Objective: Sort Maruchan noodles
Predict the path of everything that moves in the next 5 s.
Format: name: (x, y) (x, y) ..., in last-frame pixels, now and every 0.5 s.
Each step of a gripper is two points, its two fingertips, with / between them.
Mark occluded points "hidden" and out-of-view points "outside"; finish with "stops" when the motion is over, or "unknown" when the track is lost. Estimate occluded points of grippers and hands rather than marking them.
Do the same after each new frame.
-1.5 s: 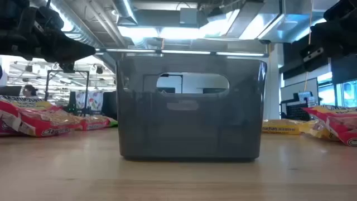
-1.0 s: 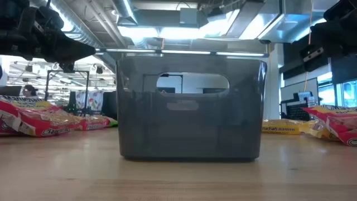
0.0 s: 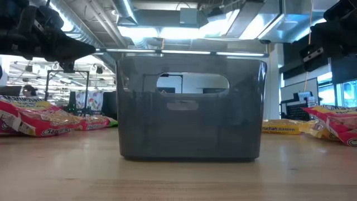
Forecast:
red beef ramen packet: (35, 117) (35, 117) (35, 117) (35, 117) (35, 117) (35, 117) (40, 119) (53, 124) (68, 125) stops
robot's left gripper: (96, 48)/(96, 48) (96, 20)/(96, 19) (116, 19)/(116, 19) (104, 56)/(105, 55) (62, 78)/(69, 75) (16, 89)/(28, 90) (29, 105)/(41, 104) (52, 118)/(60, 115) (94, 111)/(99, 107) (81, 89)/(85, 82) (63, 88)/(57, 87)
robot's right gripper: (319, 22)/(319, 22) (308, 27)/(308, 27) (293, 36)/(293, 36) (293, 38)/(293, 38) (295, 37)/(291, 40) (299, 39)/(285, 53) (299, 42)/(284, 55) (299, 42)/(284, 55) (297, 41)/(283, 54) (289, 43)/(279, 55) (287, 44)/(277, 55)

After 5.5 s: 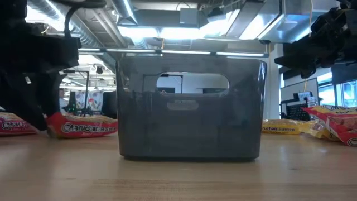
red beef ramen packet: (76, 126) (90, 125) (89, 116) (88, 106) (95, 87) (114, 57) (124, 48) (132, 44) (139, 41) (159, 32) (184, 22)
robot's left gripper: (60, 122)/(49, 130) (79, 124)/(75, 129) (82, 121)/(82, 121) (94, 85)/(94, 85) (107, 58)/(107, 58) (122, 28)/(122, 28) (131, 23)/(131, 23) (133, 23)/(133, 23) (136, 22)/(136, 22) (120, 1)/outside (152, 3)/outside
robot's right gripper: (283, 46)/(276, 57) (282, 47)/(276, 57) (282, 43)/(275, 54) (282, 39)/(275, 52) (274, 39)/(268, 51) (253, 41)/(251, 49) (190, 28)/(192, 32) (145, 32)/(151, 35) (143, 41)/(145, 40) (198, 40)/(198, 38) (214, 32)/(215, 29)

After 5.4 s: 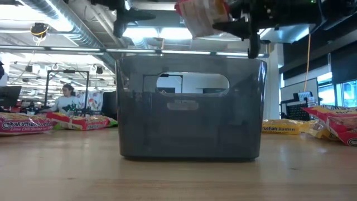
red beef ramen packet: (203, 13) (190, 2) hidden hidden hidden (163, 20) (165, 48) (173, 68) (175, 85) hidden hidden
robot's left gripper: (156, 16)/(159, 1) (168, 15)/outside (169, 10)/outside (174, 4)/outside outside (160, 15)/(161, 11) (166, 50)/(168, 49) (173, 63)/(174, 64) (175, 83)/(175, 84) (176, 94)/(175, 95) (175, 105)/(174, 106)
robot's right gripper: (212, 18)/(212, 11) (196, 6)/outside (182, 4)/outside (181, 4)/outside (188, 8)/outside (230, 31)/(223, 30) (242, 46)/(233, 48) (252, 79)/(247, 78) (256, 95)/(253, 94) stops

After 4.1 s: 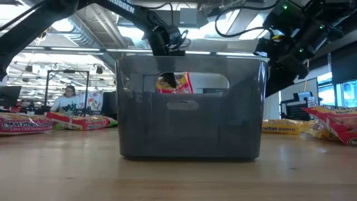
robot's left gripper: (176, 86)/(176, 87) (176, 96)/(175, 96) (175, 106)/(174, 107) (176, 105)/(175, 106) (177, 100)/(177, 102) (173, 102)/(174, 103) (175, 102)/(176, 103) (176, 78)/(178, 78) (183, 68)/(184, 66) (155, 49)/(158, 45) (160, 62)/(163, 56)
robot's right gripper: (255, 95)/(252, 94) (255, 96)/(252, 96) (255, 96)/(252, 96) (255, 96)/(253, 96) (254, 95)/(252, 95) (254, 94)/(251, 95) (254, 94)/(251, 95) (254, 95)/(251, 94) (254, 93)/(249, 93) (256, 90)/(250, 93) (256, 52)/(245, 66)

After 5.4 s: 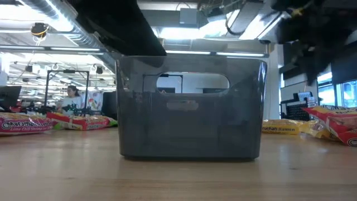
red ramen packet: (345, 124) (343, 128) (342, 132) (330, 135) (322, 135) (322, 135) (322, 135) (321, 135) (320, 136) (317, 130) (310, 117)
gray plastic bin: (191, 108) (191, 108) (191, 108) (191, 108) (191, 108) (191, 108) (191, 108) (177, 108) (160, 107) stops
robot's left gripper: (164, 66)/(167, 61) (162, 66)/(165, 60) (161, 66)/(164, 59) (167, 59)/(170, 49) outside outside (356, 102)/outside (338, 132)/outside (328, 144)/(354, 152) (307, 134)/(327, 140) (317, 120)/(340, 125)
robot's right gripper: (328, 69)/(317, 80) outside outside (326, 109)/(306, 120) (329, 71)/(312, 84) (324, 88)/(313, 102) (304, 104)/(296, 117) (311, 119)/(301, 137) (322, 113)/(310, 137) (320, 99)/(308, 129) (312, 110)/(307, 118)

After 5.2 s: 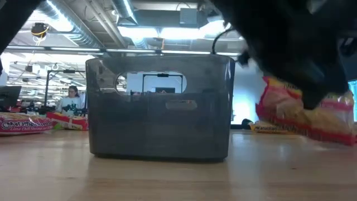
red ramen packet: (307, 111) (272, 66) (236, 66) (201, 67) (180, 72) (180, 86) (179, 89) hidden hidden hidden hidden
robot's left gripper: (320, 85)/(343, 85) (223, 41)/(226, 37) (144, 41)/(142, 35) (120, 73)/(117, 68) (119, 77)/(115, 73) (120, 77)/(116, 73) (120, 77)/(116, 73) (121, 75)/(117, 71) (123, 74)/(119, 69) (123, 73)/(119, 69) (136, 57)/(136, 52)
robot's right gripper: (304, 103)/(299, 111) (265, 61)/(262, 67) (213, 33)/(214, 36) (181, 53)/(183, 55) (177, 78)/(179, 79) (177, 96)/(177, 96) (175, 98)/(176, 97) (175, 102)/(177, 100) (173, 96)/(177, 93) (173, 88)/(176, 86) (207, 51)/(208, 58)

